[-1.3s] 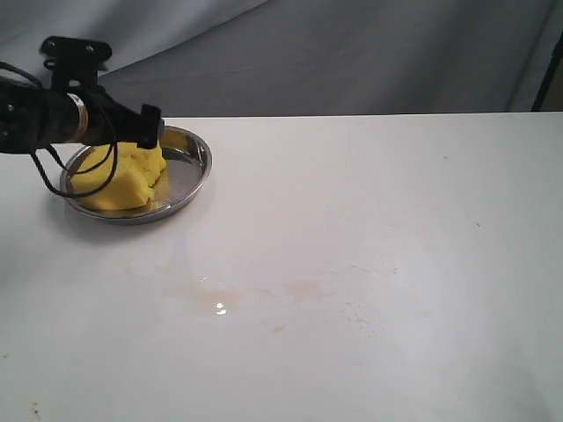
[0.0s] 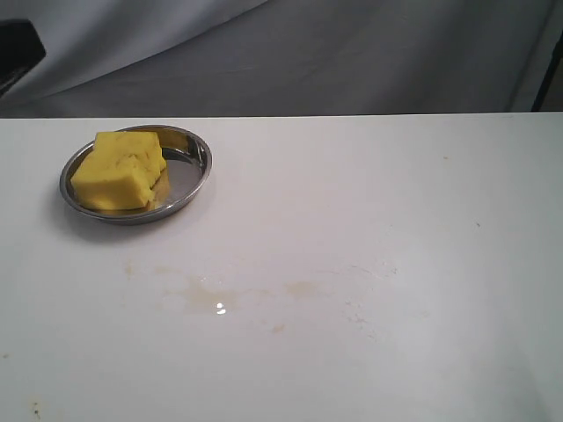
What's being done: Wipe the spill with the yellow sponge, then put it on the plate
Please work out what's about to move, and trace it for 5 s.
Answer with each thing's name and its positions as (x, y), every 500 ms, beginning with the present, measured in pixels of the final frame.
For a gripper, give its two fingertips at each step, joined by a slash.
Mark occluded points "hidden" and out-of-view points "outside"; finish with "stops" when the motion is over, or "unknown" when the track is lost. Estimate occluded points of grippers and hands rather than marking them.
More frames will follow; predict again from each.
robot's left gripper: outside/(43, 48) outside/(28, 181) (34, 251)/(34, 251) (43, 256)/(43, 257) (1, 267)/(1, 268) outside outside outside outside outside outside

